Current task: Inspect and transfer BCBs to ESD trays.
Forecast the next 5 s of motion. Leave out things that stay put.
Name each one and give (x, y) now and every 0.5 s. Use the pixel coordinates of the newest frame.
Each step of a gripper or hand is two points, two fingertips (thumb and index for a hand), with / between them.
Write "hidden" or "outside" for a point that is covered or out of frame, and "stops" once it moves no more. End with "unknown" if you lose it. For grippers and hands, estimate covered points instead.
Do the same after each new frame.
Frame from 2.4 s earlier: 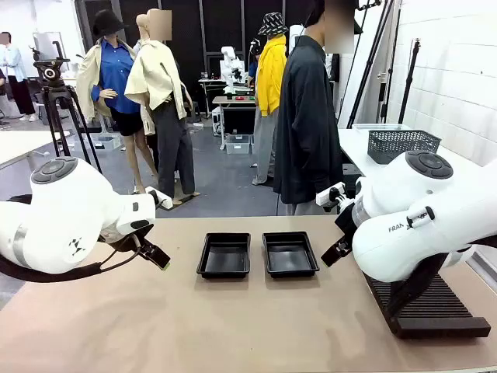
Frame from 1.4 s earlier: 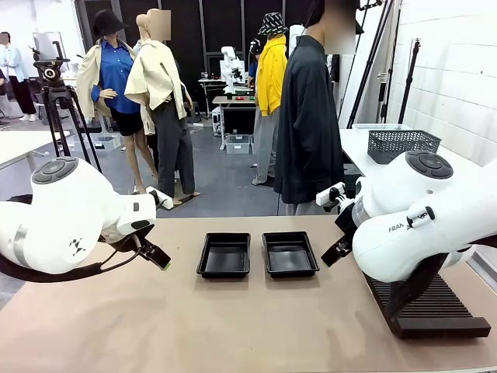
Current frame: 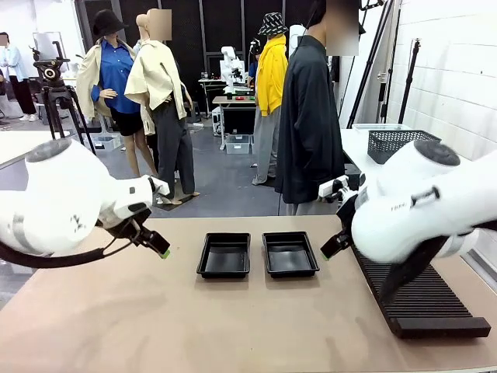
green circuit board: hidden hidden hidden hidden hidden (402, 114) (402, 108) (401, 101) stops
hand on the left: (329, 200)/(322, 205) (347, 171)/(343, 177) (391, 137)/(390, 145) (402, 125)/(402, 132) (404, 118)/(405, 124) (405, 110)/(408, 115) (402, 106)/(405, 111) (398, 103)/(401, 107) (399, 96)/(404, 97) (398, 96)/(403, 99) (398, 101)/(404, 104)
robot's left gripper: (165, 255)/(140, 242) (148, 219)/(131, 218) (102, 186)/(98, 204) (51, 186)/(58, 212) (30, 200)/(43, 226) stops
robot's right gripper: (350, 242)/(325, 257) (373, 215)/(353, 220) (402, 191)/(396, 180) (440, 207)/(456, 191) (441, 217)/(463, 201) (442, 223)/(464, 207) stops

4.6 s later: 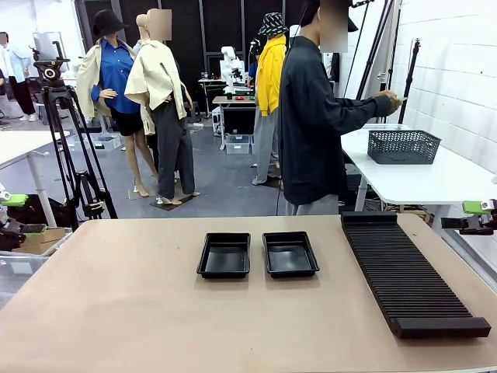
green circuit board: (400, 99) (400, 99) (400, 105) (398, 104) (387, 115) (350, 168) (367, 210) (387, 234) (398, 249) stops
hand on the left: (397, 97)/(402, 102) (398, 102)/(404, 105) (399, 103)/(407, 100) (396, 104)/(403, 104) (383, 114)/(389, 117) (342, 160)/(346, 166) (346, 201)/(356, 205) (366, 228)/(376, 232) (379, 245)/(388, 249) (376, 242)/(389, 249) (362, 192)/(370, 193)
hand on the right: (389, 92)/(394, 95) (392, 96)/(398, 97) (391, 96)/(394, 92) (386, 99)/(391, 99) (376, 109)/(381, 112) (350, 141)/(352, 148) (354, 158)/(358, 162) (355, 158)/(359, 162) (355, 158)/(358, 162) (352, 156)/(355, 162) (348, 154)/(352, 159)

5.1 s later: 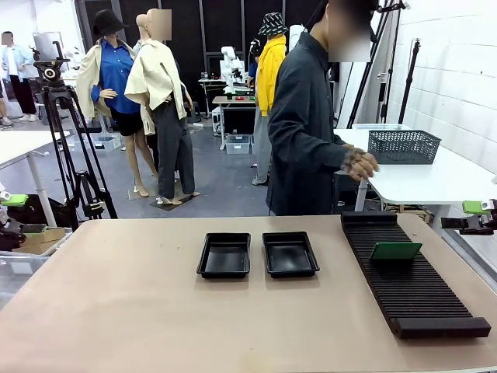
hand on the left: (358, 180)/(366, 180) (302, 203)/(304, 207) (307, 197)/(305, 203) (350, 173)/(349, 179) (389, 134)/(388, 141) (397, 144)/(401, 150) (398, 146)/(403, 152) outside (405, 106)/(409, 110) (405, 111)/(408, 115) (405, 111)/(409, 115)
hand on the right: (347, 154)/(351, 159) (338, 155)/(342, 162) (340, 150)/(343, 159) (338, 149)/(341, 158) outside outside outside outside (401, 103)/(407, 99) (400, 107)/(406, 108) (400, 107)/(406, 107)
robot's right gripper: (442, 224)/(464, 207) (442, 224)/(464, 207) (442, 224)/(464, 207) (442, 224)/(463, 208) (413, 211)/(426, 204) (395, 225)/(406, 235) (395, 229)/(412, 247) (393, 222)/(409, 244) (394, 228)/(410, 249) (391, 234)/(405, 255) (390, 238)/(400, 255)

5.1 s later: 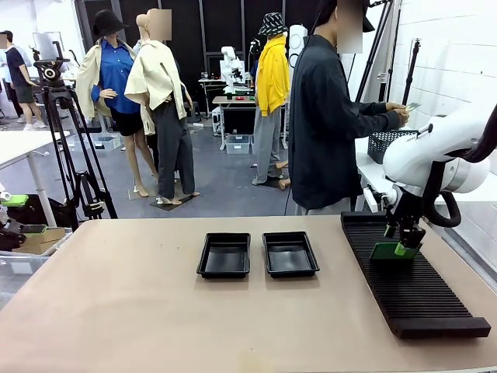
green circuit board: (396, 251) (394, 249) (394, 249) (396, 248) (396, 248) (394, 231) (396, 216) (397, 214) (384, 219) (361, 229) (319, 235)
hand on the left: (405, 111)/(409, 115) (408, 106)/(415, 106) (414, 106)/(422, 107) (417, 106)/(425, 106) (415, 104)/(422, 105) outside outside outside outside outside outside
hand on the right: (400, 107)/(406, 107) (398, 101)/(404, 99) (397, 102)/(404, 103) (397, 103)/(404, 104) (396, 101)/(402, 102) (396, 101)/(402, 100) (394, 100)/(400, 99) (390, 98)/(395, 98) outside outside outside
robot's right gripper: (390, 238)/(399, 254) (391, 243)/(396, 250) (394, 246)/(394, 246) (395, 246)/(395, 246) (395, 246)/(396, 246) (393, 237)/(393, 237) (396, 208)/(396, 209) (396, 210)/(396, 211) (385, 214)/(384, 214) (361, 225)/(361, 225) (319, 226)/(318, 226)

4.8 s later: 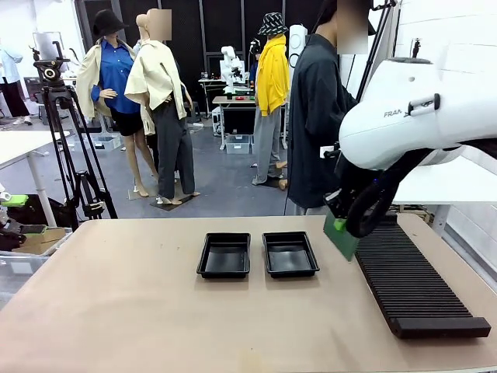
green circuit board: (342, 235) (286, 235) (264, 236) (242, 237) (228, 240) (226, 245) (225, 249) stops
hand on the left: outside outside outside outside (307, 197)/(303, 201) (337, 179)/(334, 186) outside outside outside outside outside
robot's right gripper: (338, 227)/(337, 228) (288, 226)/(287, 225) (246, 223)/(245, 223) (235, 231)/(234, 230) (230, 232)/(230, 232) (228, 238)/(228, 238) (228, 241)/(227, 241) stops

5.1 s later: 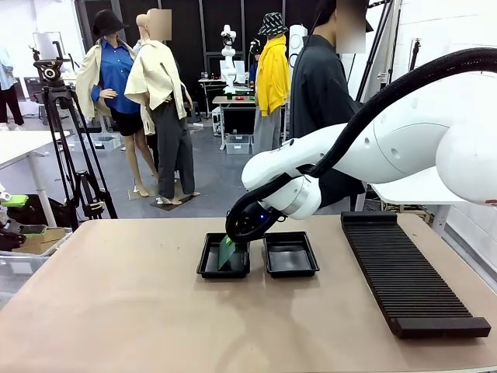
green circuit board: hidden hidden hidden hidden hidden hidden hidden hidden hidden (360, 204) (383, 234)
hand on the left: outside outside outside outside outside outside outside outside outside (339, 202)/(349, 207) (360, 232)/(372, 236)
robot's right gripper: (230, 243)/(229, 242) (237, 242)/(224, 235) (251, 233)/(223, 222) (253, 232)/(223, 222) (253, 232)/(223, 222) (253, 232)/(223, 222) (254, 229)/(225, 218) (283, 201)/(257, 182) (324, 192)/(306, 166) (357, 199)/(340, 168) (425, 232)/(405, 196)

